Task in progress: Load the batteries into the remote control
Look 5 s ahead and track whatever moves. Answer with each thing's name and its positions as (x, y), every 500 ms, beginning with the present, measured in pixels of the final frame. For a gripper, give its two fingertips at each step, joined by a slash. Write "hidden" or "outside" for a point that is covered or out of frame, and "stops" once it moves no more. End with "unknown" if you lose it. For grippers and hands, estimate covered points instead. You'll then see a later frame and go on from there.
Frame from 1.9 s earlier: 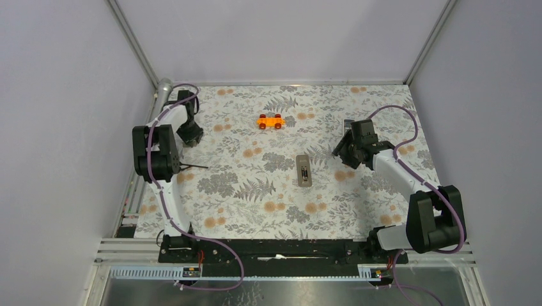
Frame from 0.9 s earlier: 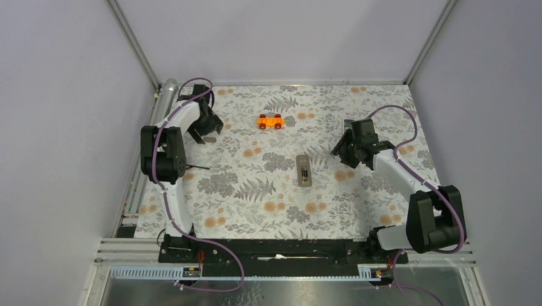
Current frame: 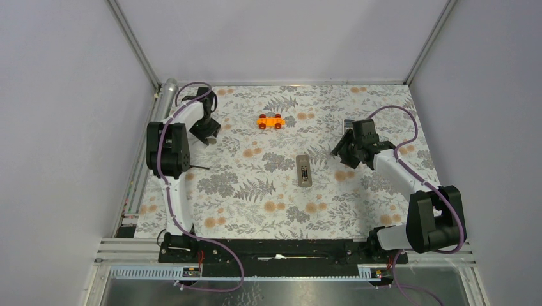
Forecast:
small grey battery cover: (209, 139) hidden hidden (211, 139) (214, 143) (241, 157) (277, 176) (277, 176) (277, 176) (277, 176) (281, 172)
robot's left gripper: (207, 144)/(214, 137) (235, 156)/(239, 153) (219, 153)/(234, 142) (208, 145)/(218, 136) (211, 143)/(214, 139) (254, 166)/(259, 164) (270, 181)/(285, 178) (237, 145)/(260, 136) (215, 129)/(238, 119) (211, 126)/(233, 115) (212, 127)/(234, 116)
robot's right gripper: (332, 153)/(342, 160) (333, 156)/(343, 163) (333, 155)/(342, 162) (334, 155)/(343, 162) (334, 155)/(344, 162) (334, 155)/(344, 162) (333, 156)/(347, 164) (296, 164)/(310, 166) (265, 172)/(282, 169) (274, 180)/(285, 178) (277, 180)/(281, 179)

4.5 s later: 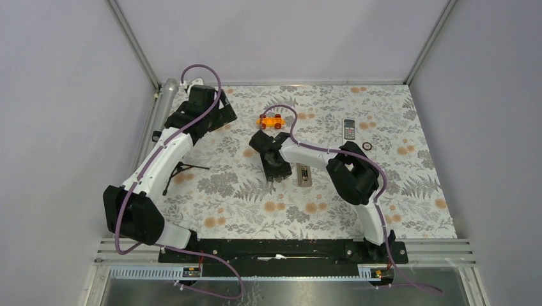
small grey battery cover: (277, 176) (282, 172) (293, 165) (320, 161) hidden hidden hidden (324, 158) (323, 163) (319, 166) (309, 171)
robot's left gripper: (211, 126)/(233, 115) (212, 127)/(234, 116) (221, 128)/(242, 119) (242, 141)/(259, 134) (243, 141)/(260, 133) (243, 142)/(260, 134) (243, 142)/(259, 135) (245, 147)/(261, 139) (247, 147)/(263, 139) stops
robot's right gripper: (274, 180)/(284, 177) (277, 180)/(281, 179) (289, 166)/(294, 165) (317, 163)/(322, 163) (315, 159)/(319, 158) (305, 159)/(310, 158) (305, 158)/(309, 157) (320, 161)/(325, 159) (321, 166)/(325, 165) (317, 168)/(321, 167) (309, 176)/(313, 173)

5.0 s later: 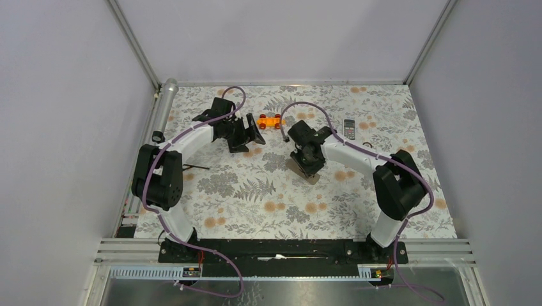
robot's left gripper: (249, 150)/(264, 142) (242, 150)/(258, 142) (240, 150)/(256, 142) (239, 150)/(255, 142) (239, 150)/(255, 142) (239, 150)/(255, 142) (239, 150)/(255, 142) (239, 150)/(255, 142) (239, 150)/(255, 142) (241, 150)/(257, 142) (263, 159)/(275, 153)
robot's right gripper: (308, 176)/(312, 173) (311, 175)/(314, 171) (309, 175)/(312, 172) (308, 176)/(311, 173) (309, 175)/(312, 172) (310, 176)/(313, 172) (310, 177)/(313, 173) (308, 177)/(311, 173) (306, 178)/(312, 172) (306, 171)/(319, 163) (311, 174)/(311, 174)

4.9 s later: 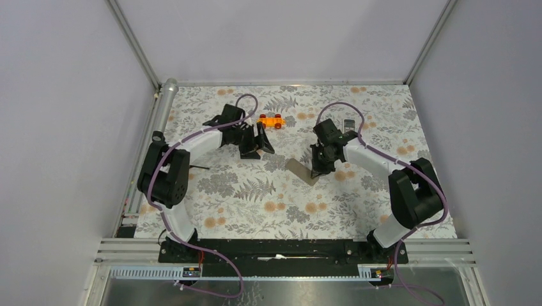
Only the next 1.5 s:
robot's left gripper: (261, 158)/(274, 151) (272, 164)/(283, 159) (272, 164)/(283, 158) (254, 129)/(275, 128)
robot's right gripper: (312, 176)/(312, 176) (308, 171)/(308, 171) (307, 171)/(307, 171) (317, 132)/(339, 133)

